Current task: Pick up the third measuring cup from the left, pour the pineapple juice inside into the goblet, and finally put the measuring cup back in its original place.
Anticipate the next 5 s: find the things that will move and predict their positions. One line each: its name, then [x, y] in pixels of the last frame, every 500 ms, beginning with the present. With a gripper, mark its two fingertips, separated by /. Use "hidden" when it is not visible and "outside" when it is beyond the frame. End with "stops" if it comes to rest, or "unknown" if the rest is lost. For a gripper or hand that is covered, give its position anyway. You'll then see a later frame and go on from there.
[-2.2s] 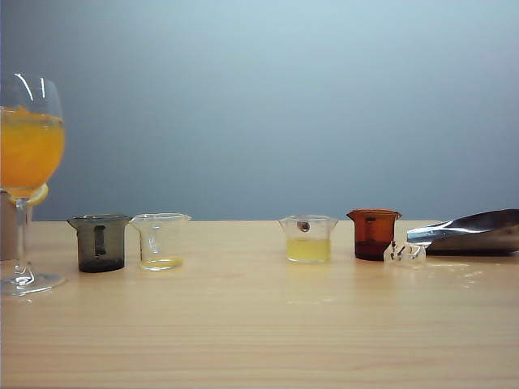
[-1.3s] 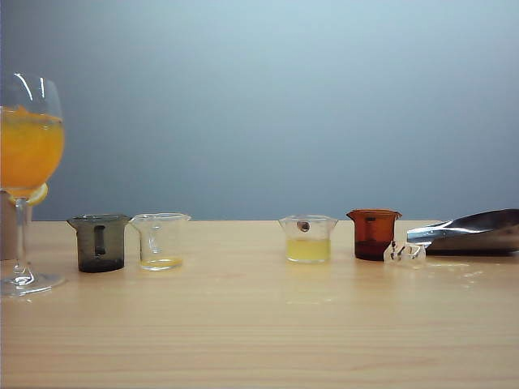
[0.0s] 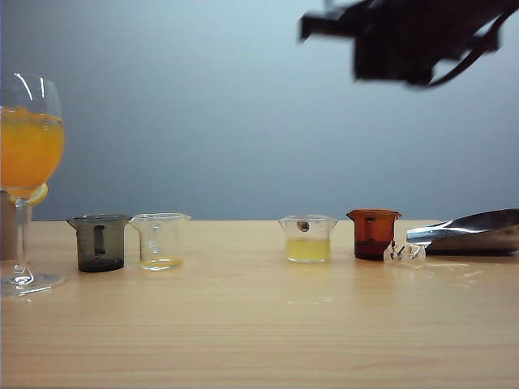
clear measuring cup with wooden handle: [308, 239] [308, 239] [308, 239] [308, 239] [308, 239] [303, 239] [295, 238] [290, 238] [289, 238] stops
robot's right gripper: [355, 76]/[358, 76] [319, 176]/[348, 178] [272, 225]/[341, 231] [276, 236]/[343, 241] [277, 239]/[341, 242] [270, 241]/[331, 241] [267, 239]/[326, 240] [256, 242]/[314, 241] [258, 239]/[315, 238] [255, 238]/[311, 238] [266, 243]/[303, 242]

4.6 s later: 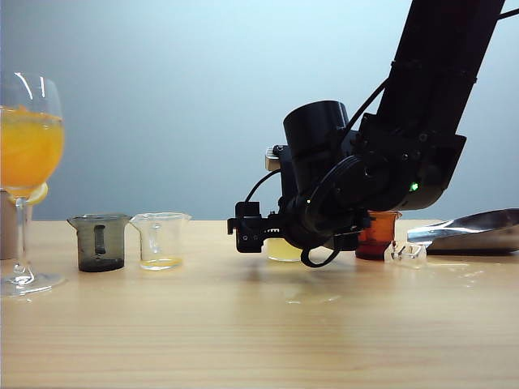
clear measuring cup with wooden handle: [288, 238] [286, 238] [270, 188] [253, 135] [205, 66] [151, 43] [117, 45] [110, 46] [109, 45] [96, 44] [84, 39]
robot's right gripper: [255, 238]/[311, 238] [266, 243]/[303, 242] [249, 224]/[287, 225] [232, 140]/[270, 145] [177, 61]/[214, 73] [113, 41]/[153, 54] [86, 42]/[126, 53] [81, 44]/[122, 55] [80, 42]/[121, 53] [55, 37]/[98, 46] [59, 41]/[101, 46]

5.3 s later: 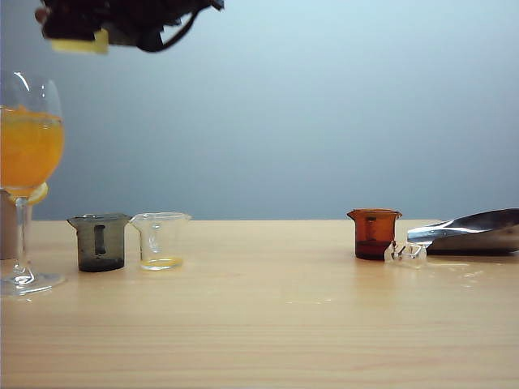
clear measuring cup with wooden handle: [80, 31] [74, 42] [69, 49] [66, 50] [61, 48] [53, 45] [52, 45] [51, 44] [49, 41] [44, 38] [43, 36]
robot's right gripper: [52, 28]/[93, 34] [48, 47]/[87, 50] [48, 58]/[83, 50] [50, 61]/[82, 47] [44, 61]/[74, 43] [42, 61]/[69, 38] [43, 62]/[67, 37] [44, 63]/[67, 36] [46, 63]/[64, 33] [40, 62]/[52, 25] [43, 63]/[49, 22]

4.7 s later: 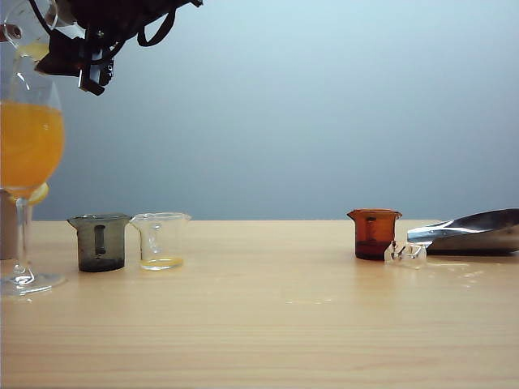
clear measuring cup with wooden handle: [42, 36] [44, 35] [46, 35] [54, 34] [115, 56] [219, 106] [250, 167] [264, 203] [268, 229] [264, 239] [262, 240]
robot's right gripper: [41, 62]/[51, 23] [46, 64]/[48, 21] [51, 65]/[49, 21] [51, 63]/[49, 18] [128, 45]/[160, 37] [199, 110]/[233, 110] [229, 173]/[264, 171] [249, 214]/[286, 215] [247, 242]/[285, 242] [236, 253]/[287, 253] [233, 240]/[289, 241]

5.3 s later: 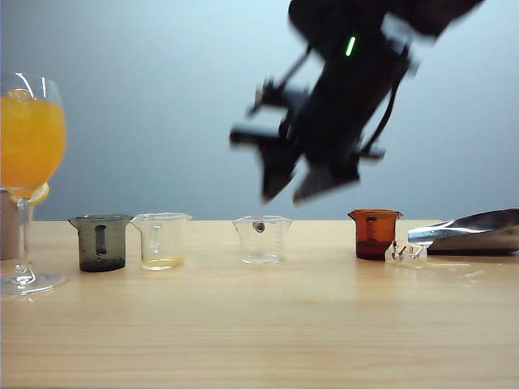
robot's right gripper: [259, 206]/[296, 208] [352, 7]/[355, 7] outside outside outside outside outside outside outside outside outside

